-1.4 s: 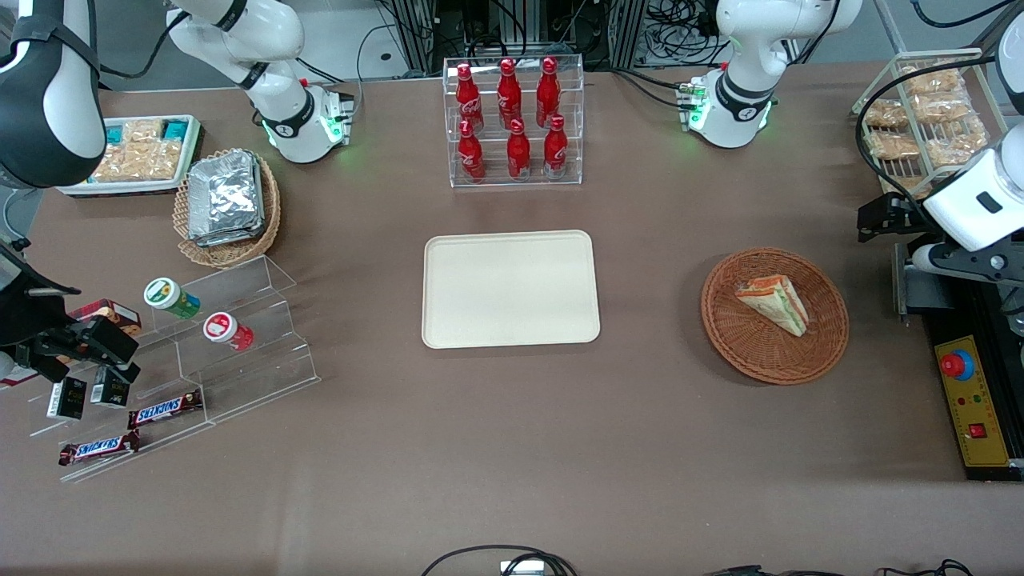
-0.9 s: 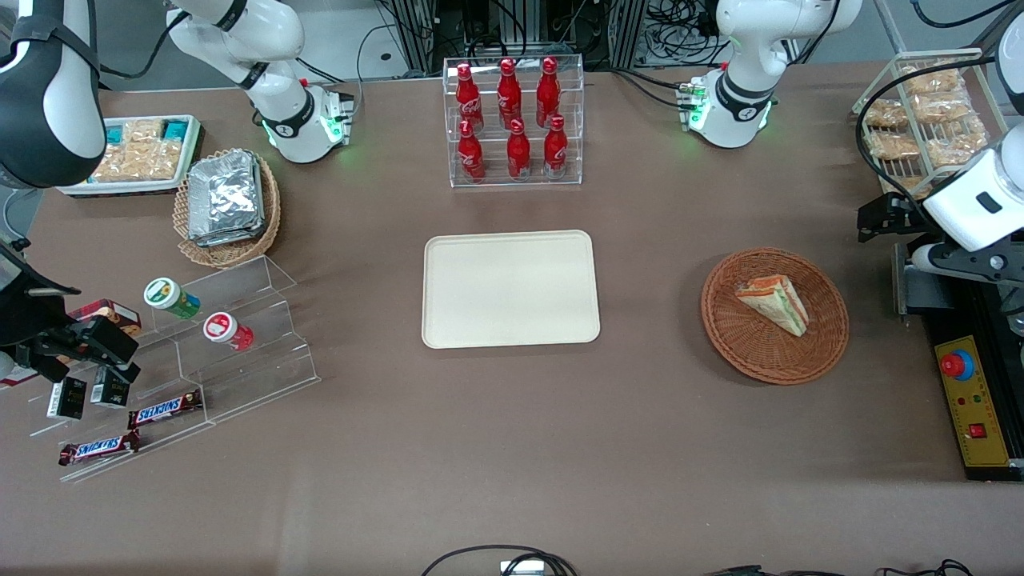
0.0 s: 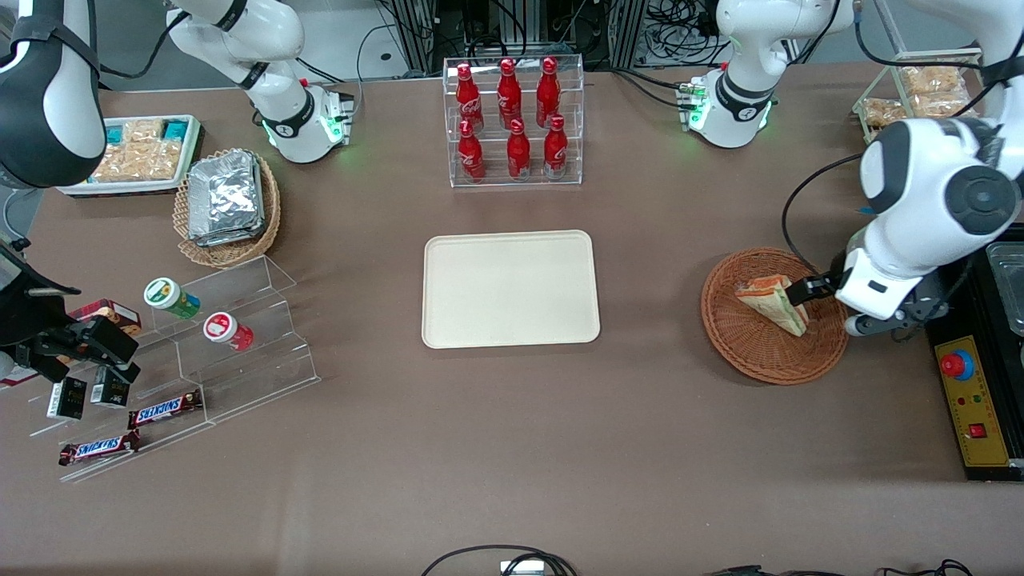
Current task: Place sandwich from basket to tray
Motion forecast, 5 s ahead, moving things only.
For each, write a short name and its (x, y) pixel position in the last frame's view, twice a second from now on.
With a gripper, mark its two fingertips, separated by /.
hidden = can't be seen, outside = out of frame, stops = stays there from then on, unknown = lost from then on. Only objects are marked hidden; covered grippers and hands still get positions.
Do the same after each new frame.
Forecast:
wrapped triangular sandwich: (774, 302) (774, 302) (774, 302) (774, 303) (773, 307) (782, 309) (808, 308) (780, 305) (716, 295) (648, 279) (588, 266)
gripper: (795, 301)/(844, 288) (775, 306)/(814, 284) (767, 309)/(798, 284) (760, 317)/(785, 290) (763, 313)/(775, 299) (774, 310)/(780, 303) (807, 304)/(814, 298) (775, 299)/(785, 295) (710, 280)/(721, 279) (635, 254)/(646, 255) (583, 242)/(593, 244)

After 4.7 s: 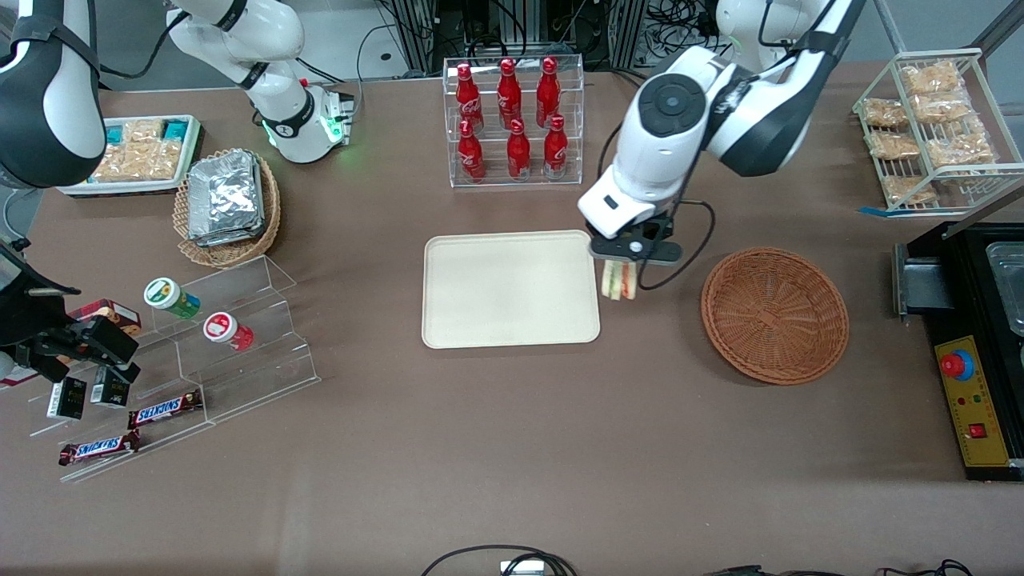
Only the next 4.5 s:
wrapped triangular sandwich: (619, 270) (570, 264) (557, 268) stops
gripper: (614, 247)/(625, 248) (563, 243)/(572, 244) (552, 256)/(560, 257) (554, 270)/(561, 270) (538, 264)/(565, 265) (534, 275)/(576, 275) (583, 304)/(630, 293) (638, 324)/(688, 302) (692, 316)/(747, 296) (794, 278)/(858, 267)

